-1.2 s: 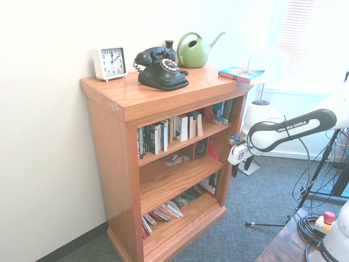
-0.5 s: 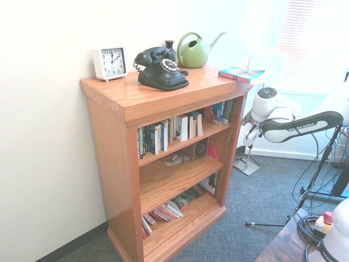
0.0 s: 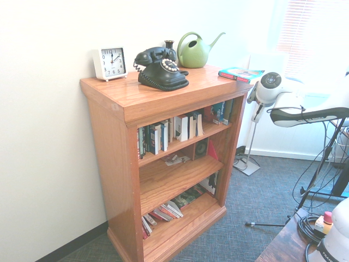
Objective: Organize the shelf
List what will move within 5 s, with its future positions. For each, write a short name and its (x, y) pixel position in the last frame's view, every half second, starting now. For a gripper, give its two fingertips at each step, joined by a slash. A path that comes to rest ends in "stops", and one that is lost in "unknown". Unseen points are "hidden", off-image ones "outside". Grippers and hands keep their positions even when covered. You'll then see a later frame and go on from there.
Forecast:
teal and red book: (242, 75) (242, 75) (242, 75) (242, 75) (242, 75) (242, 75) (241, 74) (245, 72) (256, 71) (269, 82) (261, 109)
robot gripper: (252, 111)/(260, 96) (252, 95)/(257, 78) (246, 89)/(251, 72) (245, 88)/(249, 70) (247, 86)/(251, 71) (248, 83)/(251, 73) (249, 79)/(251, 74) (253, 77)/(255, 71) (264, 75)/(267, 71) (276, 88)/(280, 83) (267, 114)/(272, 110)

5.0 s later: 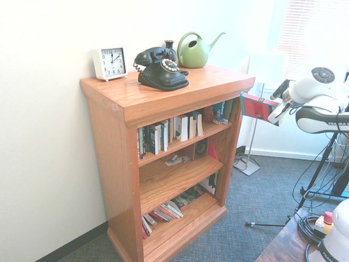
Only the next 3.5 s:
teal and red book: (261, 109) (241, 121) (225, 125) (215, 123) (208, 122) (207, 122) stops
robot gripper: (267, 114)/(272, 110) (246, 127)/(250, 123) (229, 130)/(234, 126) (218, 128)/(223, 125) (210, 126)/(214, 123) (207, 126)/(214, 121) (205, 127)/(217, 119) (205, 129)/(218, 120)

